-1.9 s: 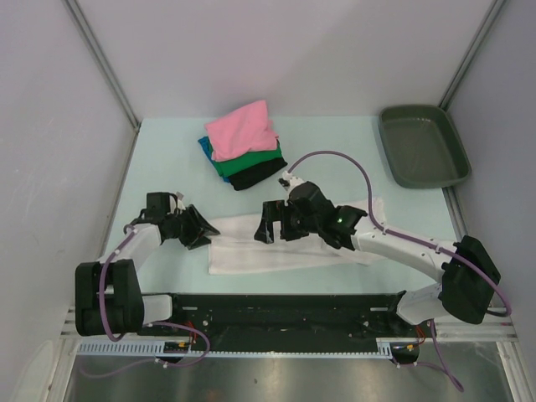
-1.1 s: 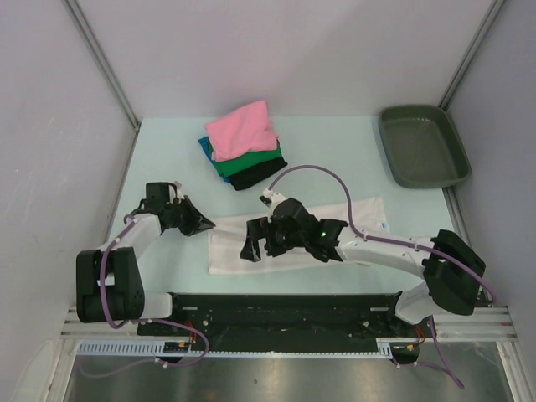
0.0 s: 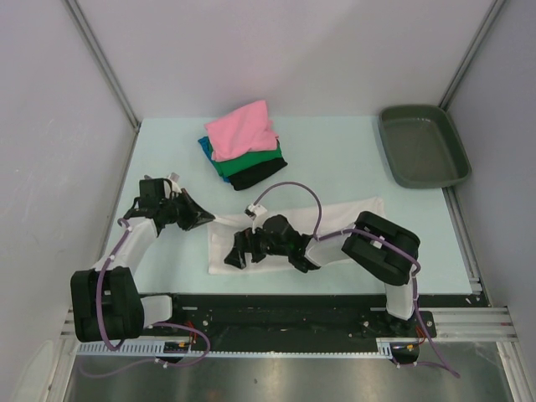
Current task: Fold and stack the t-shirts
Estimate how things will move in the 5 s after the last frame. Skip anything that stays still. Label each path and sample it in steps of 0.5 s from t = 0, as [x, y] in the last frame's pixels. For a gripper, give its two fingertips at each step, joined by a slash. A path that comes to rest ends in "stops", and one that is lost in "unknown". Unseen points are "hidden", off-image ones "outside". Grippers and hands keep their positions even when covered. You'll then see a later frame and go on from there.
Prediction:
white t-shirt: [296, 238] [296, 238] [296, 238] [296, 238] [296, 238] [296, 238] [296, 238] [295, 237] [293, 234] [294, 217] [307, 200]
robot's left gripper: [213, 217]/[213, 217] [213, 217]/[213, 217] [213, 218]/[213, 218] [212, 224]/[212, 224] [200, 246]/[218, 230] [200, 215]/[216, 200] [207, 207]/[221, 192] [211, 212]/[224, 197] [212, 216]/[226, 202] [211, 220]/[226, 205] [218, 232]/[233, 219]
robot's right gripper: [225, 260]/[243, 249] [224, 253]/[241, 242] [227, 247]/[243, 238] [224, 237]/[241, 223] [258, 229]/[279, 212] [334, 206]/[361, 217] [354, 249]/[379, 267] [356, 249]/[377, 268] [368, 244]/[368, 244] [363, 190]/[363, 190] [340, 143]/[362, 151]

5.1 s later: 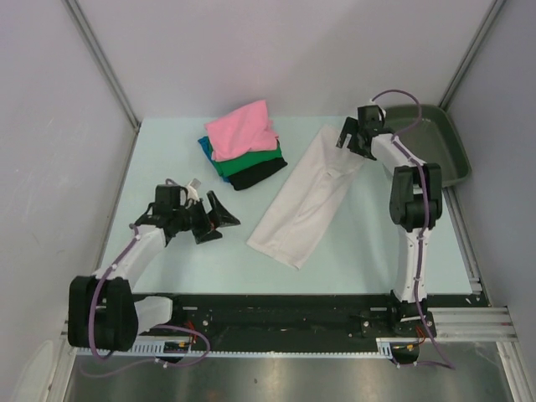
white t-shirt: [309, 197] [311, 196] [311, 196] [312, 196] [313, 198] [311, 207] [314, 213] [316, 217] [318, 207] [318, 203] [317, 199]
robot's left gripper: [223, 235]/[239, 222] [237, 242]/[255, 232] [262, 237]/[272, 234] [257, 245]/[268, 242] [266, 244]/[266, 244] [272, 267]/[272, 267] [285, 273]/[285, 273] [288, 283]/[288, 283] [298, 277]/[299, 277] [297, 237]/[298, 237] [297, 217]/[299, 216]
robot's right gripper: [342, 146]/[365, 154] [311, 186]/[337, 192] [314, 240]/[340, 244] [321, 249]/[348, 254] [315, 258]/[342, 263] [311, 273]/[332, 282] [319, 282]/[328, 287] [331, 285]/[331, 285] [339, 275]/[339, 275] [349, 237]/[349, 237] [343, 227]/[343, 227]

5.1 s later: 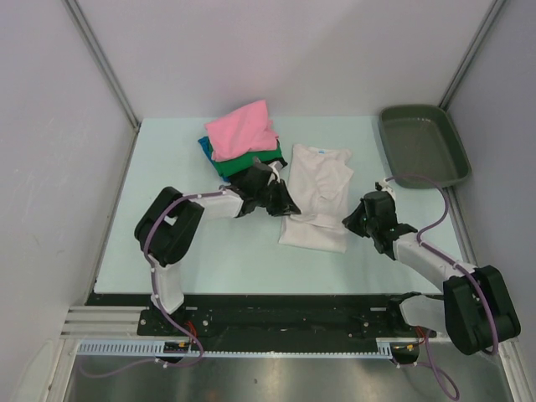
robot's left gripper: [298, 212]/[300, 211] [288, 191]/[305, 182] [268, 227]/[287, 220] [274, 245]/[292, 237] [282, 240]/[292, 235] [288, 237]/[288, 237] [286, 239]/[286, 239] [284, 239]/[284, 239] [283, 241]/[283, 241] [292, 215]/[292, 215] [289, 189]/[289, 189]
robot's right gripper: [345, 221]/[345, 221] [343, 188]/[361, 204] [337, 193]/[359, 206] [337, 245]/[360, 257] [335, 244]/[358, 256] [335, 242]/[356, 254] [339, 244]/[339, 244] [344, 241]/[344, 241] [346, 244]/[346, 244] [349, 222]/[349, 222] [346, 190]/[346, 190]

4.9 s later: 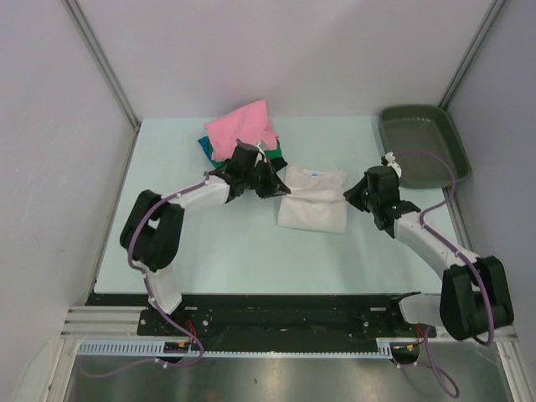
white t-shirt: [313, 199] [314, 195] [314, 195] [314, 195] [314, 195] [315, 194] [317, 193] [309, 227] [305, 245] stops
robot's left gripper: [289, 191]/[289, 191] [291, 175]/[292, 174] [273, 164]/[293, 154] [229, 220]/[252, 214] [217, 236]/[240, 228] [220, 238]/[242, 231] [224, 240]/[246, 233] [238, 267]/[253, 257] [251, 272]/[264, 260] [270, 270]/[283, 257] [285, 268]/[298, 253]
robot's right gripper: [347, 194]/[347, 194] [347, 178]/[347, 178] [337, 146]/[363, 153] [293, 210]/[316, 188] [315, 240]/[320, 215] [311, 217]/[318, 197] [317, 207]/[317, 207] [310, 244]/[310, 244] [309, 261]/[309, 261] stops

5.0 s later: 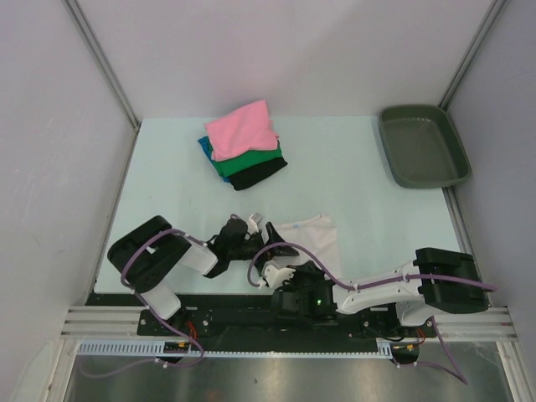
white t-shirt: [307, 249] [306, 250] [304, 239] [308, 176] [301, 132] [282, 109] [266, 127] [256, 147] [253, 130] [251, 112] [243, 135]
robot's left gripper: [286, 268]/[298, 253] [296, 259]/[301, 253] [298, 232]/[299, 231] [314, 169]/[314, 168] [304, 121]/[305, 121] [267, 87]/[267, 87] [259, 109]/[259, 109] [257, 151]/[257, 150] [245, 121]/[245, 121] [249, 105]/[249, 105] [236, 132]/[236, 132]
robot's right gripper: [309, 263]/[309, 262] [309, 265]/[309, 265] [294, 277]/[308, 252] [319, 247]/[354, 237] [317, 259]/[350, 248] [308, 264]/[340, 252] [297, 268]/[328, 255] [290, 274]/[321, 258] [289, 273]/[320, 258] stops

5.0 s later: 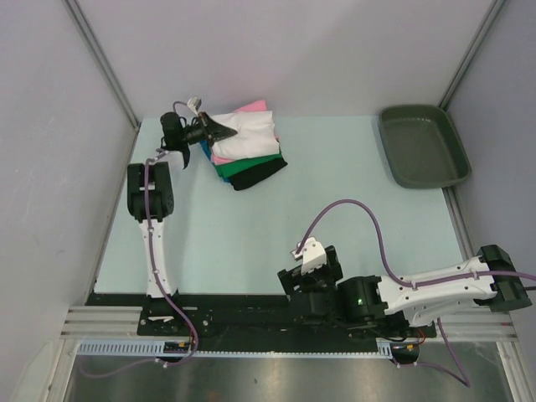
robot's left gripper: [236, 132]/[236, 132] [225, 145]/[229, 133] [206, 165]/[215, 149] [199, 183]/[212, 168] [203, 194]/[218, 181] [204, 195]/[219, 183] [205, 193]/[220, 182] [200, 194]/[217, 184] [181, 179]/[203, 174] [153, 190]/[181, 181] [155, 203]/[182, 192]
robot's right gripper: [287, 275]/[317, 259] [284, 276]/[313, 259] [300, 207]/[331, 204] [253, 125]/[274, 127] [232, 121]/[249, 125] [240, 124]/[254, 131] [241, 114]/[255, 119] [244, 102]/[262, 104] [293, 98]/[323, 90] [364, 168]/[398, 177] [374, 195]/[407, 206]

